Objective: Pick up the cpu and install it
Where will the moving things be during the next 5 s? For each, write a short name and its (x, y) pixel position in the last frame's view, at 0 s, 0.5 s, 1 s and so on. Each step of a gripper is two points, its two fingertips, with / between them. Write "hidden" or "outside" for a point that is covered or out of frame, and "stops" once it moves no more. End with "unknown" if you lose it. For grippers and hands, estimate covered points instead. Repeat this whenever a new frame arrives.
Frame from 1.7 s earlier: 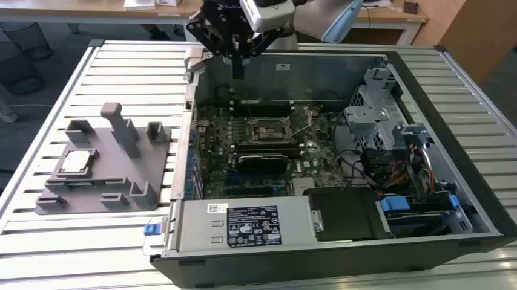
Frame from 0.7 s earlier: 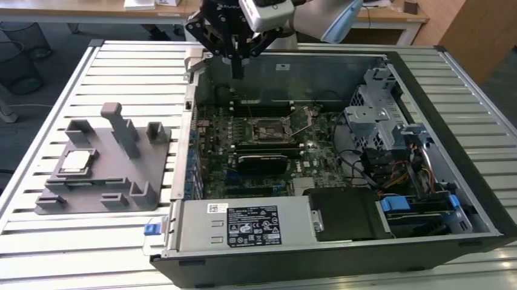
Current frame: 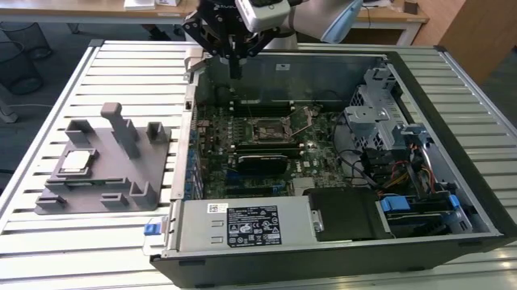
gripper: (236, 85)/(235, 85) (234, 85)/(233, 85) (233, 85)/(232, 85) (232, 85)/(231, 85) (231, 85)/(230, 85) (230, 85)/(229, 85) (229, 85)/(228, 85) (228, 85)/(227, 85) stops

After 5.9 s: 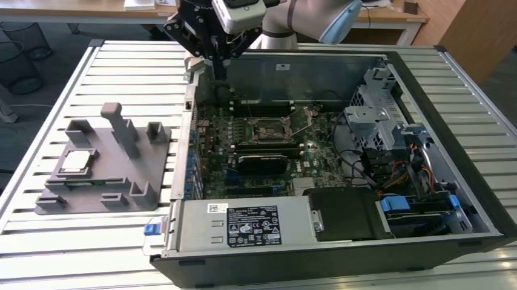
gripper: (222, 86)/(220, 86) (220, 86)/(219, 86) (219, 86)/(218, 86) (217, 86)/(216, 86) (216, 86)/(214, 86) (214, 86)/(213, 86) (213, 86)/(211, 86) (211, 87)/(209, 87) (208, 87)/(207, 87) (205, 87)/(203, 87) (201, 87)/(200, 87)

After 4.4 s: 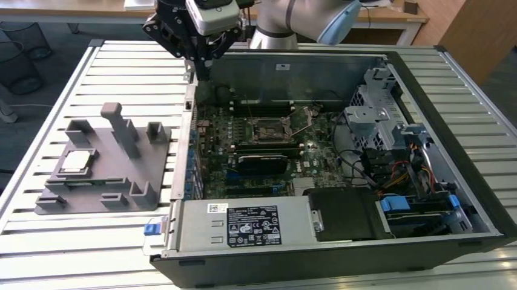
gripper: (205, 87)/(204, 87) (202, 87)/(201, 87) (199, 87)/(198, 87) (197, 87)/(195, 87) (194, 88)/(193, 87) (192, 88)/(190, 88) (190, 88)/(189, 88) (188, 88)/(187, 88) (186, 88)/(184, 88) (184, 88)/(182, 88) (181, 88)/(180, 88)

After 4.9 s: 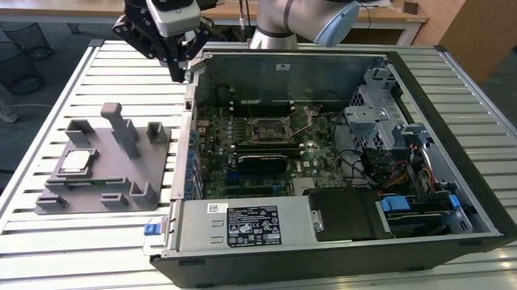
gripper: (182, 88)/(181, 88) (180, 88)/(178, 88) (178, 89)/(177, 89) (176, 89)/(174, 89) (173, 89)/(172, 89) (171, 89)/(170, 89) (169, 89)/(168, 89) (167, 90)/(165, 90) (164, 90)/(163, 90) (162, 90)/(161, 90) (160, 90)/(158, 90)

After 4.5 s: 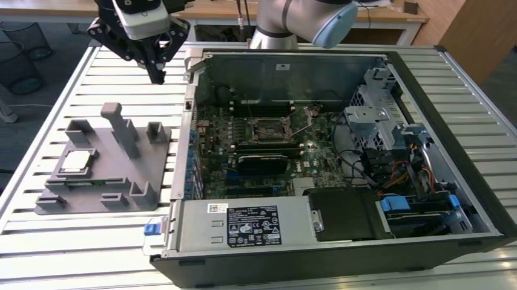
gripper: (162, 90)/(161, 90) (160, 90)/(158, 90) (156, 91)/(155, 91) (151, 91)/(150, 91) (145, 91)/(144, 91) (139, 92)/(138, 92) (135, 92)/(134, 92) (131, 92)/(130, 92) (128, 93)/(126, 93) (124, 93)/(123, 93) (121, 93)/(120, 93)

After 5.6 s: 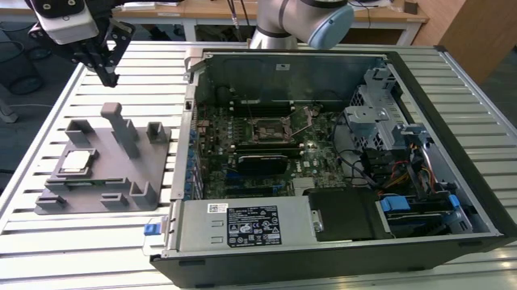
gripper: (117, 93)/(116, 93) (114, 94)/(113, 94) (111, 94)/(110, 94) (108, 94)/(107, 94) (104, 95)/(103, 95) (101, 95)/(99, 95) (97, 95)/(96, 95) (94, 95)/(93, 95) (91, 95)/(90, 95) (88, 96)/(86, 96) (85, 96)/(83, 96)

